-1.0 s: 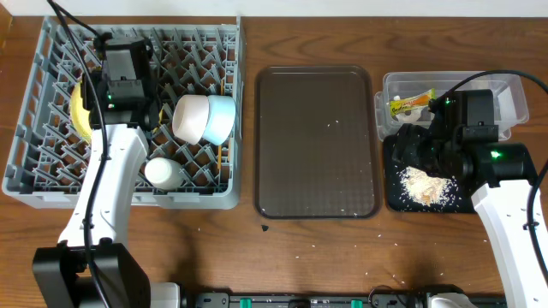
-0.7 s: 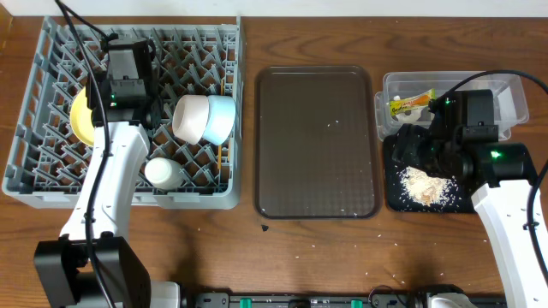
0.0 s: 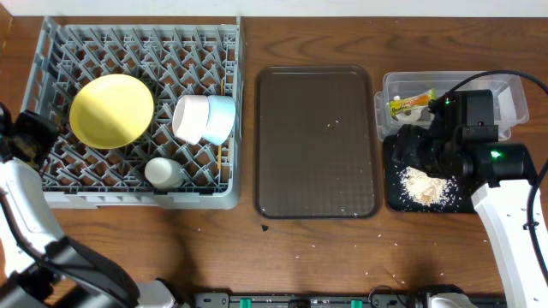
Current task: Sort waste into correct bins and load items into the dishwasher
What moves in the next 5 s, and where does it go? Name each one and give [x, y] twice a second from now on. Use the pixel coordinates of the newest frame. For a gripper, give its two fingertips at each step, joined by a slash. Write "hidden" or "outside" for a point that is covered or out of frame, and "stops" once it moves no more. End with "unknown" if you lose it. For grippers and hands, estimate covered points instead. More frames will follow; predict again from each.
yellow plate: [111, 111] [113, 110] [119, 106] [121, 104] [122, 104] [120, 103] [122, 101] [130, 98] hidden hidden [143, 99]
left gripper: [46, 120]/[56, 132] [75, 120]/[82, 131] [63, 115]/[72, 127] [78, 115]/[86, 127] [86, 115]/[94, 127] [87, 112]/[95, 124] [99, 109]/[108, 121] [132, 110]/[144, 122] [142, 109]/[176, 114] [99, 123]/[175, 121] [74, 157]/[168, 156]
right gripper: [395, 156]/[404, 128] [395, 156]/[404, 128] [395, 155]/[404, 127] [395, 155]/[404, 127] [395, 155]/[404, 127] [395, 154]/[404, 126] [395, 154]/[404, 126] [395, 154]/[404, 126] [395, 154]/[404, 126] [388, 148]/[407, 128] [375, 142]/[414, 137]

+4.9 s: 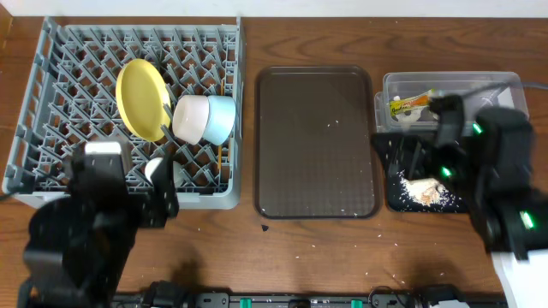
left gripper: [75, 154]/[168, 154] [68, 169]/[168, 167] [68, 169]/[169, 167] [68, 169]/[170, 167] [68, 169]/[170, 167] [72, 169]/[171, 166] [92, 168]/[172, 163] [111, 168]/[174, 159] [139, 170]/[187, 169] [145, 175]/[191, 175] [145, 175]/[191, 175]
right gripper: [374, 137]/[411, 133] [382, 168]/[429, 154] [384, 173]/[428, 154] [382, 187]/[430, 165] stops

